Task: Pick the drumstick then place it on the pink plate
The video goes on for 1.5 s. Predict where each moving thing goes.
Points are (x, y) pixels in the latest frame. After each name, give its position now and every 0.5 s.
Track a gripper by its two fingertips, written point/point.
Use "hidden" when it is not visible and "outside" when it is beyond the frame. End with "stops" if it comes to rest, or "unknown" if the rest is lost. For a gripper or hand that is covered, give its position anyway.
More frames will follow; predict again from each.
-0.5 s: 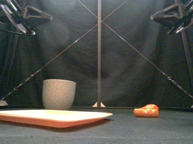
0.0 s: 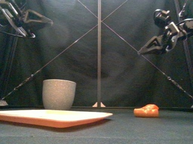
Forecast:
left gripper: (52, 23)/(53, 24) (51, 27)/(51, 28) (50, 30)/(50, 32) (49, 33)/(49, 34)
right gripper: (139, 53)/(138, 54) (136, 77)/(136, 77) (136, 96)/(135, 95) (138, 106)/(136, 106)

